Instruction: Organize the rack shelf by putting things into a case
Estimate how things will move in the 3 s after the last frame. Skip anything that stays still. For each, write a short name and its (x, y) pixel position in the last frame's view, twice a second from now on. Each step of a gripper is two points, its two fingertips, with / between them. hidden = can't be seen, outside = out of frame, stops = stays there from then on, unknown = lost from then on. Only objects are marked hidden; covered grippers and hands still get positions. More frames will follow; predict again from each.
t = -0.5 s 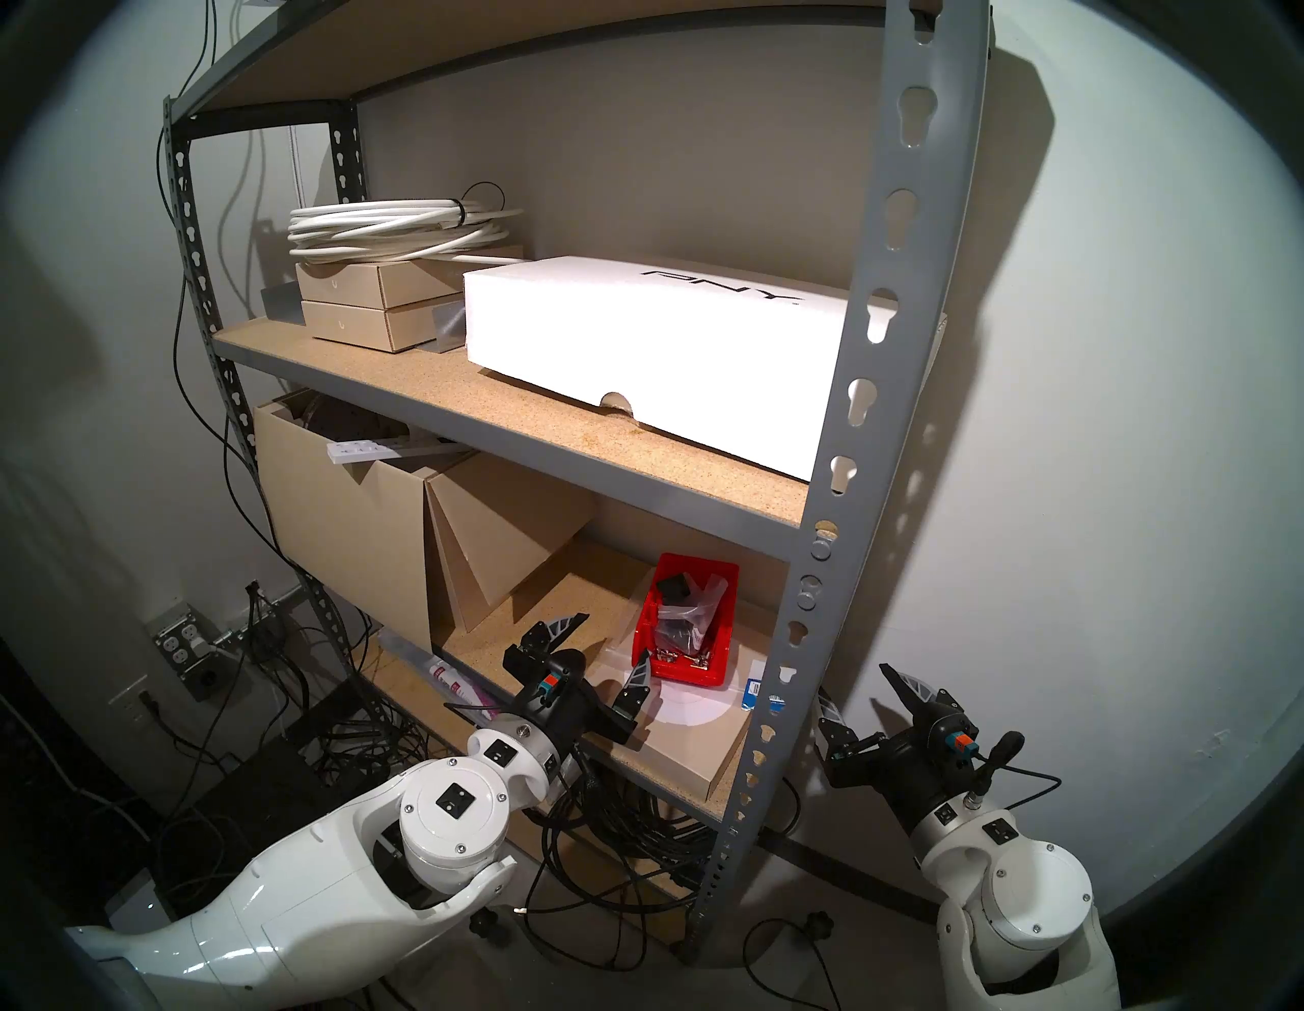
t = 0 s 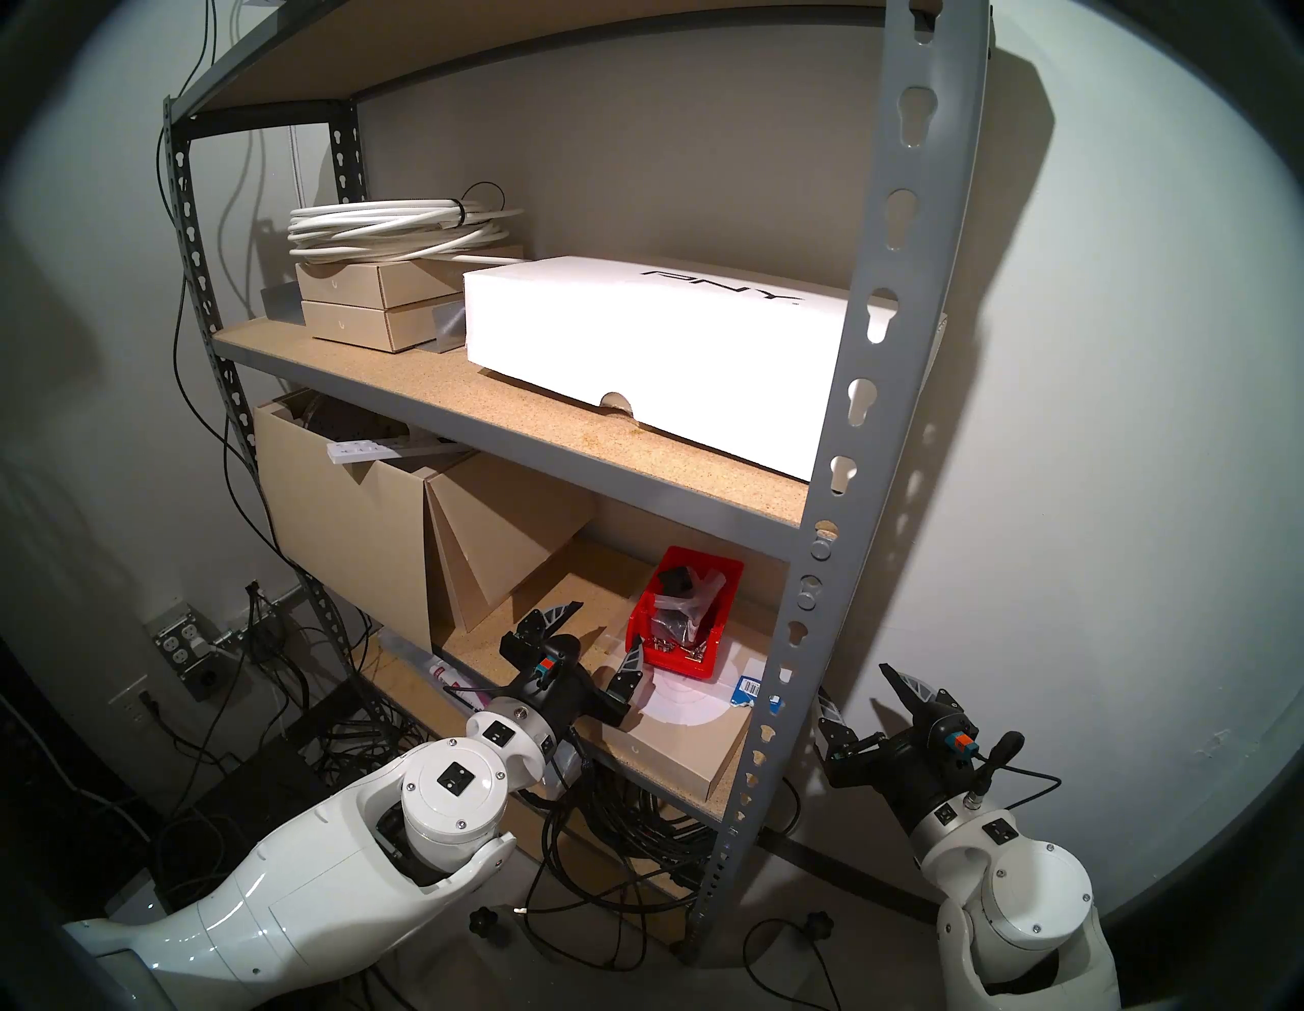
robot's left gripper: (580, 603)/(636, 635) (574, 595)/(630, 626) (575, 591)/(631, 623) (582, 596)/(642, 629) (550, 583)/(618, 620) (519, 601)/(588, 640) (513, 612)/(582, 650)

